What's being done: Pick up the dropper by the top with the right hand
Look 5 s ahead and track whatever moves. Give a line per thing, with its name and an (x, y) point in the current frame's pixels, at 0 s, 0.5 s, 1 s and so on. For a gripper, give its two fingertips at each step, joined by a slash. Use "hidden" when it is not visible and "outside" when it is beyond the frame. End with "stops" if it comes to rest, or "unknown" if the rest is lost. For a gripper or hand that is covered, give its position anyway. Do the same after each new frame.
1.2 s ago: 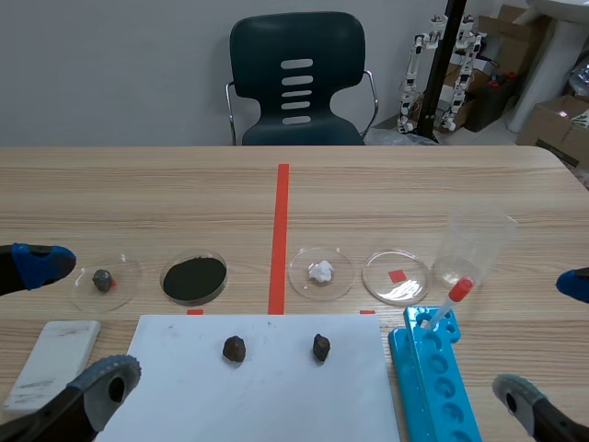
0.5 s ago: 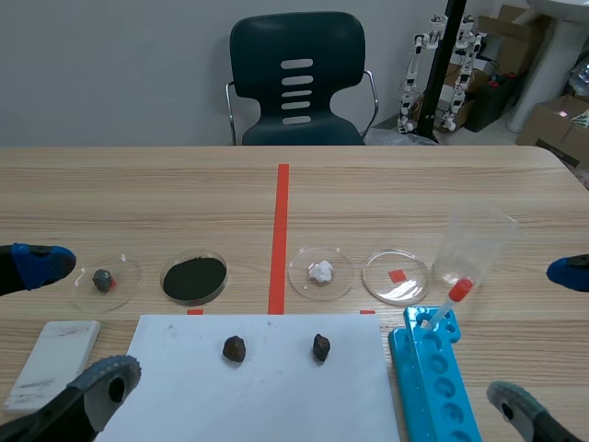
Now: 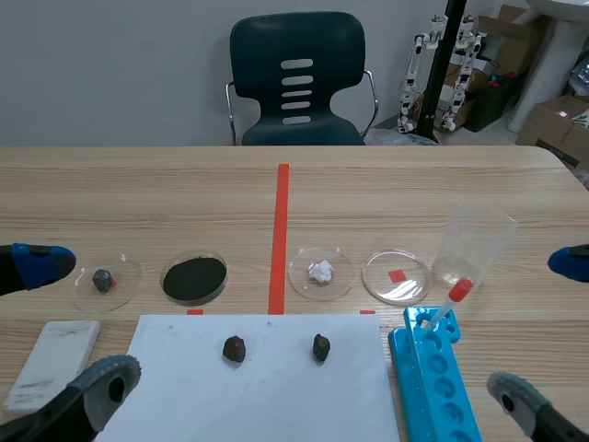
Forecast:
clear plastic dropper with red band: (444, 308) (444, 308) (444, 308) (444, 308) (444, 307) (445, 307) (445, 307) (442, 308) (439, 310) (439, 306) (450, 271)
right gripper: (550, 262)/(492, 380) (560, 262)/(497, 347) (513, 257)/(451, 327) (475, 259)/(417, 320) (464, 268)/(414, 321) (457, 277)/(424, 316) (457, 278)/(427, 313) (455, 283)/(433, 306) (453, 290)/(441, 297) (453, 284)/(441, 291) (465, 242)/(453, 252)

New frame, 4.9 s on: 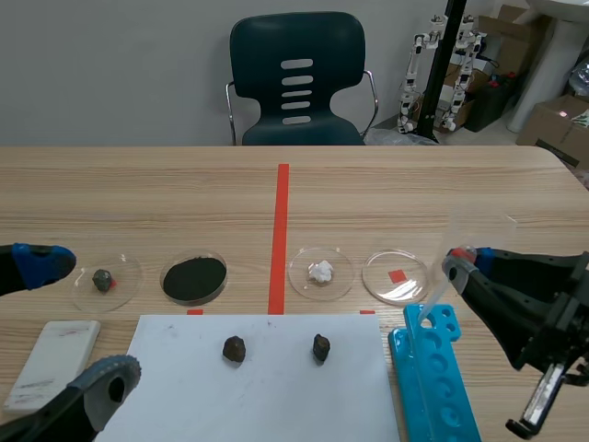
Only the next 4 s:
clear plastic dropper with red band: (445, 282) (467, 240) (465, 258) (462, 296) (463, 291) stops
right gripper: (459, 254)/(446, 263) (482, 207)/(472, 220) (479, 221)/(465, 235) (475, 257)/(461, 273) (476, 252)/(463, 268) stops

